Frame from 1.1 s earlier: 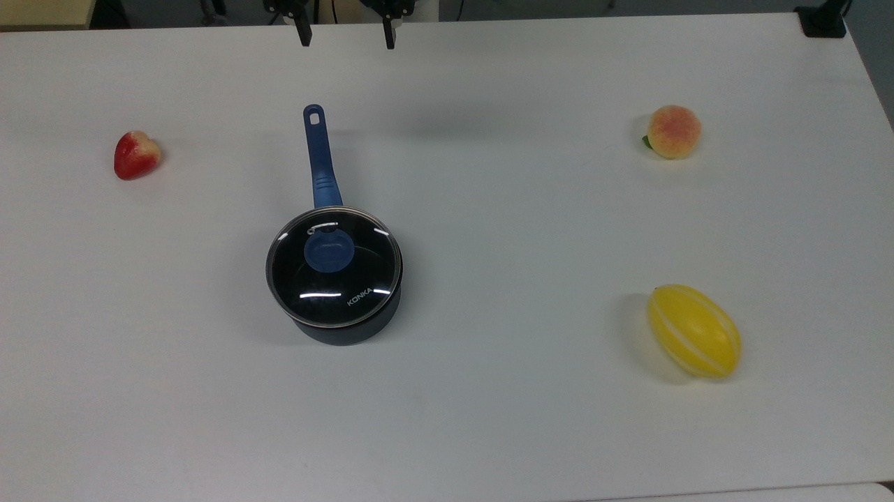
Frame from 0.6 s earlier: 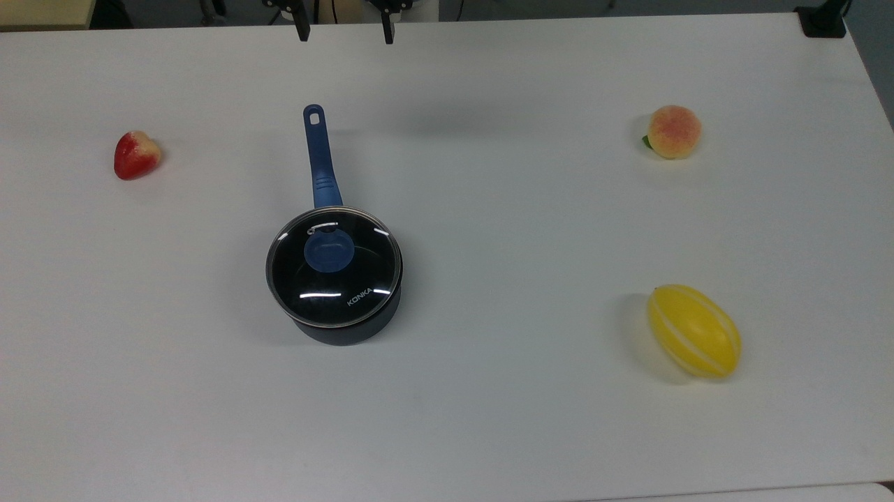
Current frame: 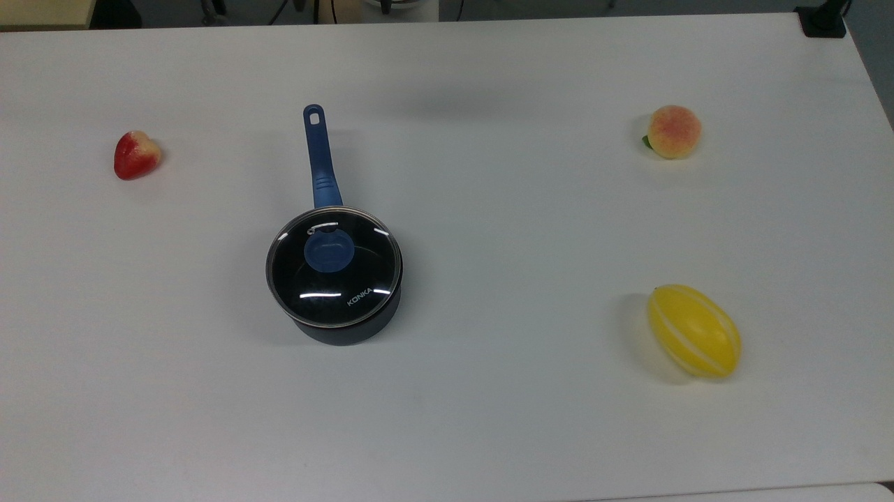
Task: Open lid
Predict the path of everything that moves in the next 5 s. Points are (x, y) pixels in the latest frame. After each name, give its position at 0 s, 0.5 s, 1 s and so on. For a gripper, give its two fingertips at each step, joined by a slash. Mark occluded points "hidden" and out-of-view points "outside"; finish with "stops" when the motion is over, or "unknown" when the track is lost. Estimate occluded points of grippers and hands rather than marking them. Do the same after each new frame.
gripper: (304, 8)/(382, 10) (306, 5)/(383, 7) (304, 69)/(380, 73) (305, 123)/(377, 138) (289, 179)/(361, 200) (286, 207)/(357, 227) (302, 224)/(371, 243) (300, 237)/(368, 254) (299, 245)/(366, 261) (304, 252)/(350, 264) (304, 253)/(350, 264)

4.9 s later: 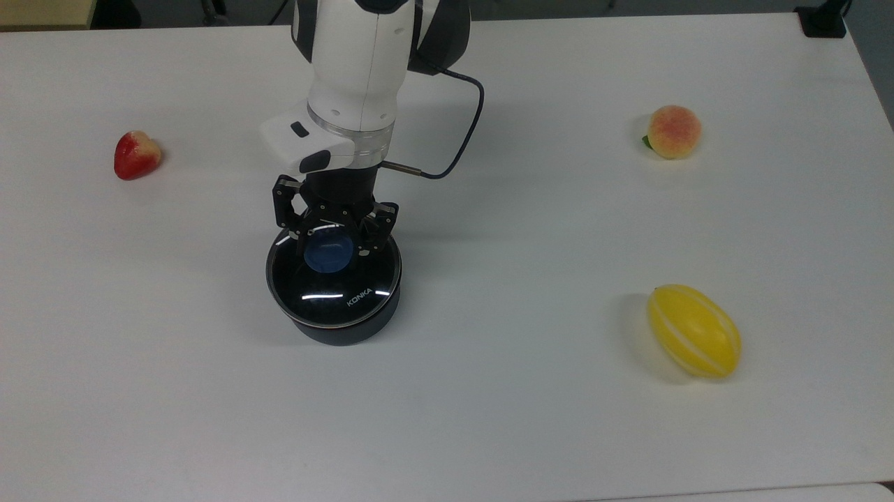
glass lid with blue knob: (334, 266) (330, 264) (326, 229) (356, 162) (393, 100) (410, 84) (405, 105) (400, 127) (402, 138) stops
gripper: (304, 253)/(350, 264) (300, 248)/(347, 260) (294, 209)/(342, 223) (327, 150)/(375, 163) (374, 74)/(420, 76) (388, 73)/(428, 69) (388, 104)/(426, 98) (380, 120)/(418, 115) (381, 125)/(419, 121) (371, 113)/(428, 111) (397, 48)/(463, 48)

